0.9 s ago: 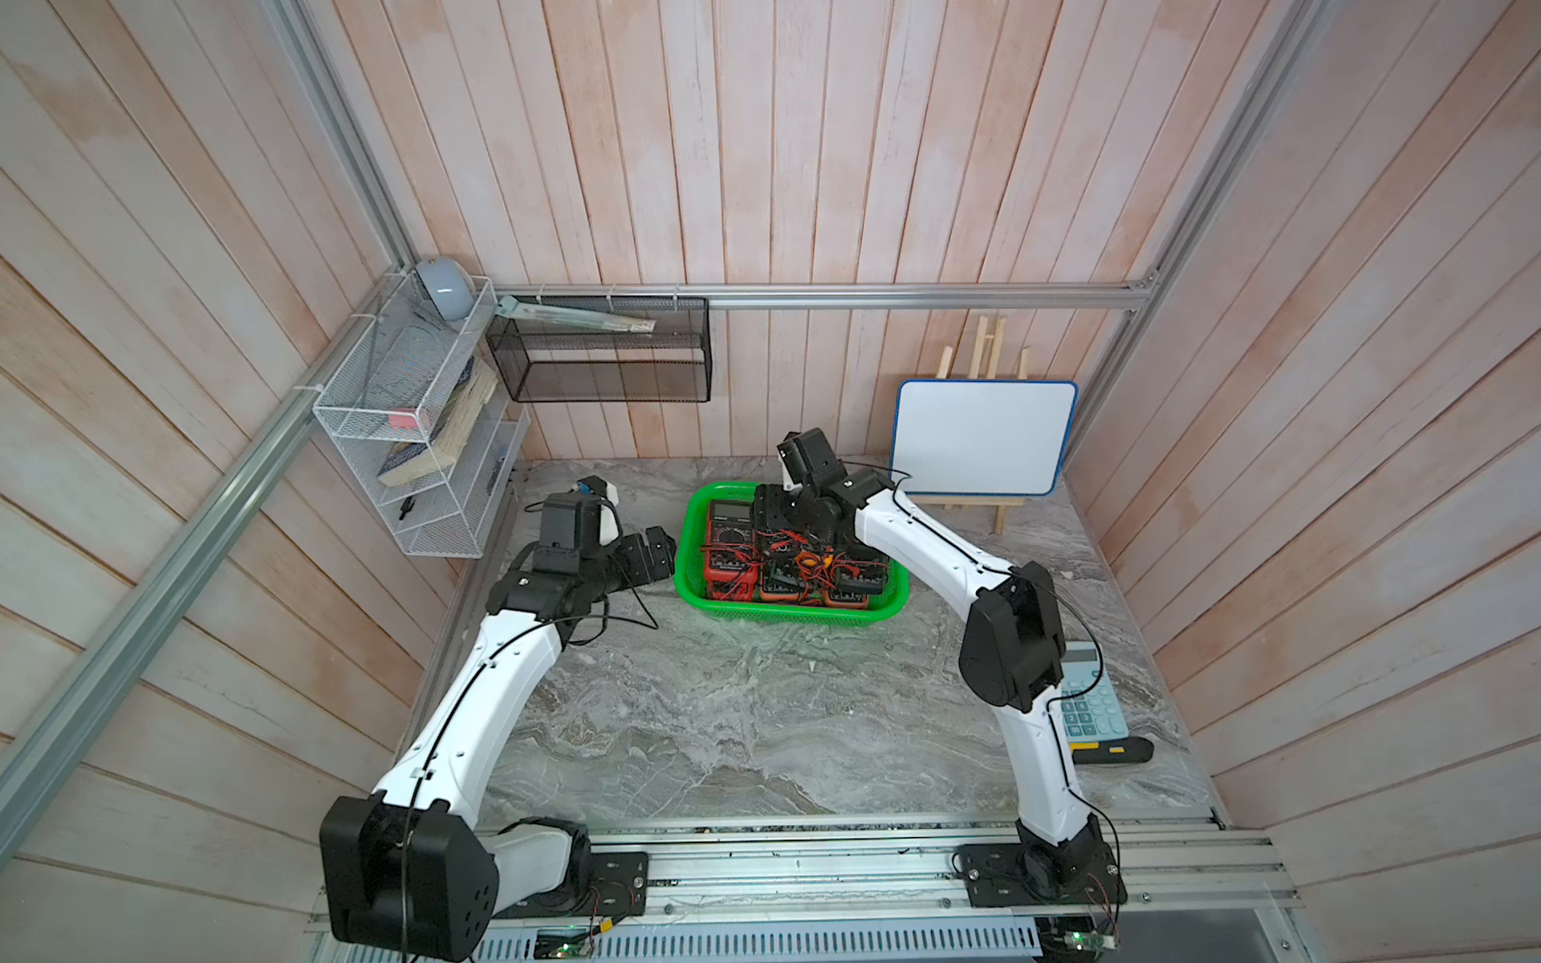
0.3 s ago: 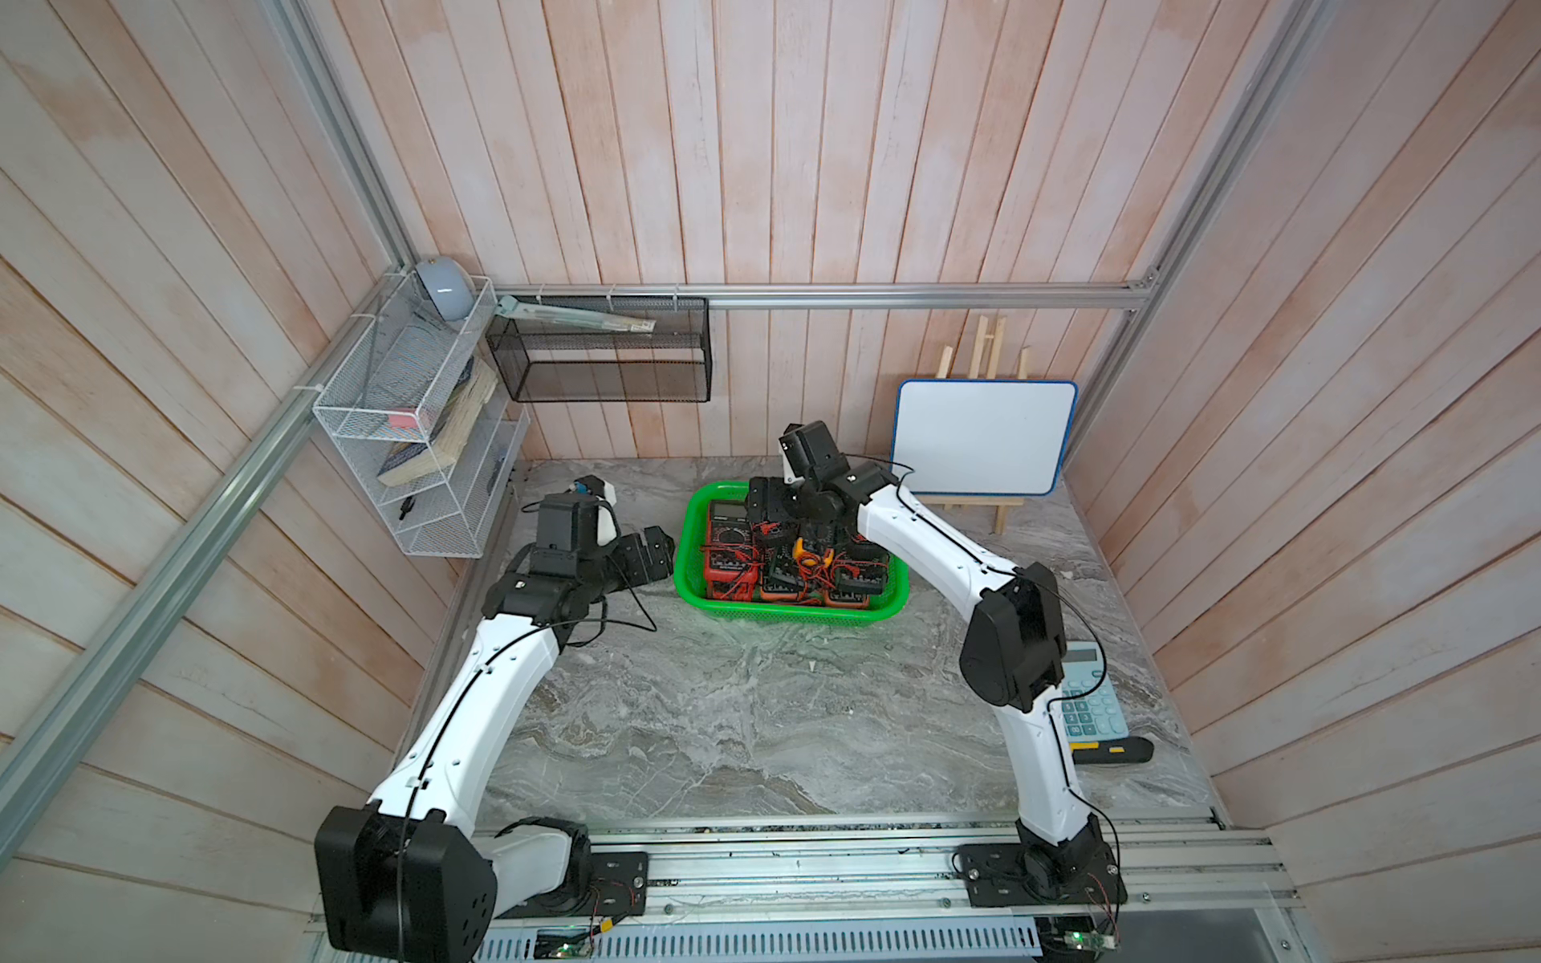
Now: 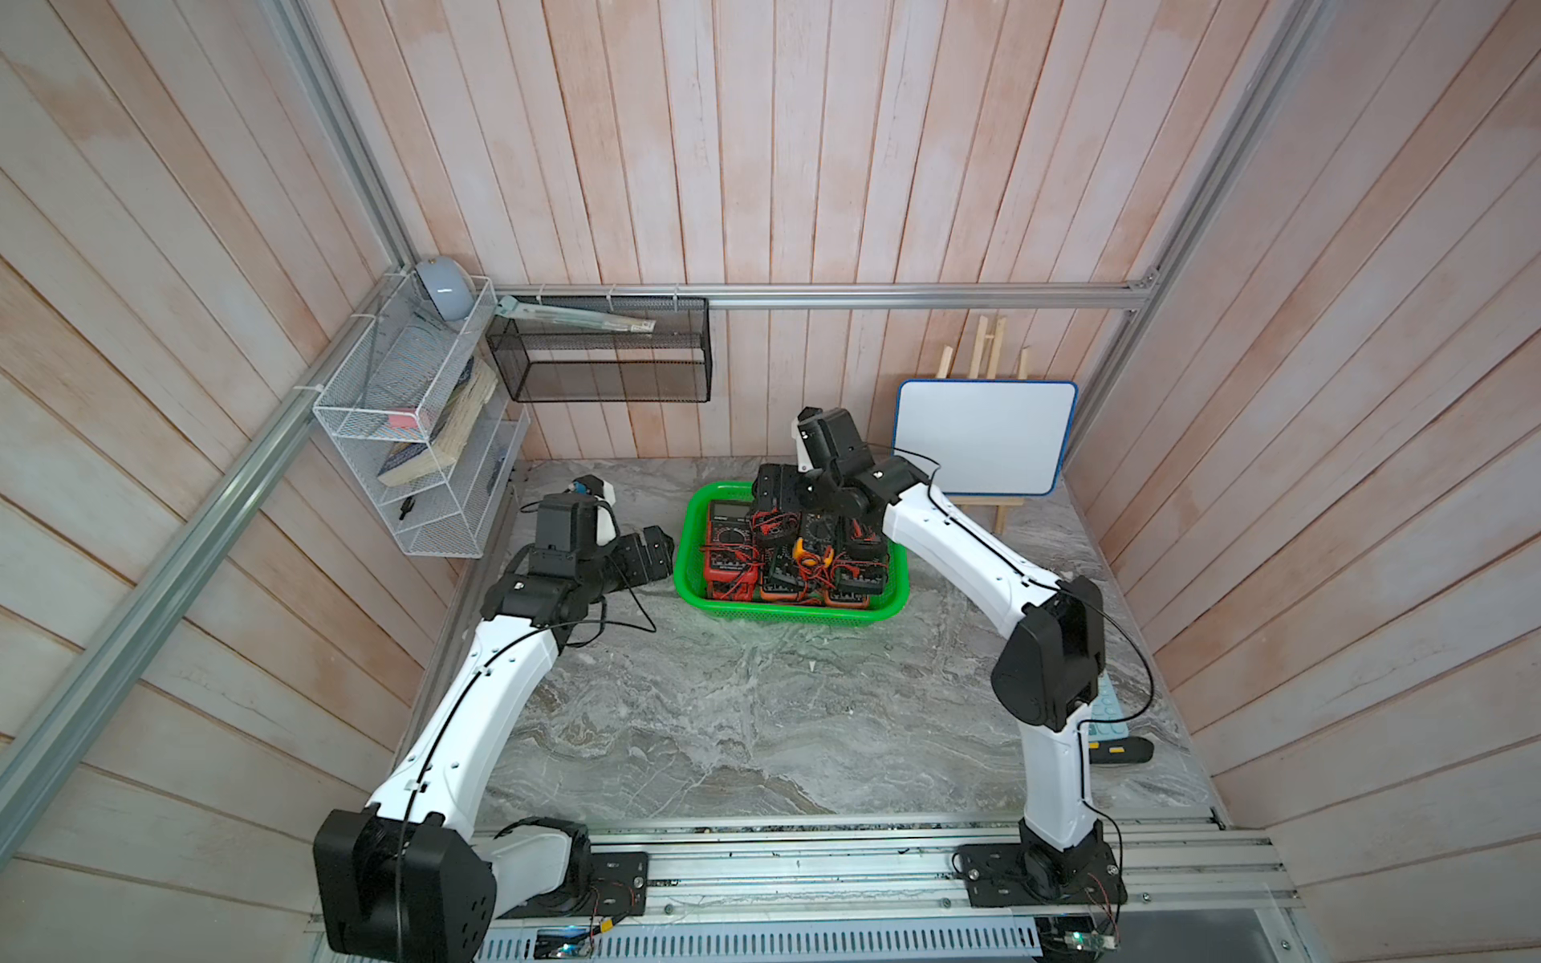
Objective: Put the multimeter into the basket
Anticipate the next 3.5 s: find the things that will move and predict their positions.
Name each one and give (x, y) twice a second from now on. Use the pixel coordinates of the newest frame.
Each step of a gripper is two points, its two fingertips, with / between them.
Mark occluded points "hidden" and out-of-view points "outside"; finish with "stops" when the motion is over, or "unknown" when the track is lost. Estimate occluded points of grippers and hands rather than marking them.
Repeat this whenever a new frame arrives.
robot's left gripper: (615, 559)/(671, 544) (606, 543)/(664, 529) (570, 529)/(636, 524) (553, 568)/(620, 565) (546, 593)/(606, 586) (563, 585)/(620, 583) stops
robot's right gripper: (752, 489)/(805, 492) (827, 485)/(880, 492) (959, 501)/(1016, 520) (1034, 546)/(1099, 573) (1005, 589)/(1065, 607) (989, 588)/(1050, 598) (995, 577)/(1055, 588) (996, 578)/(1057, 589)

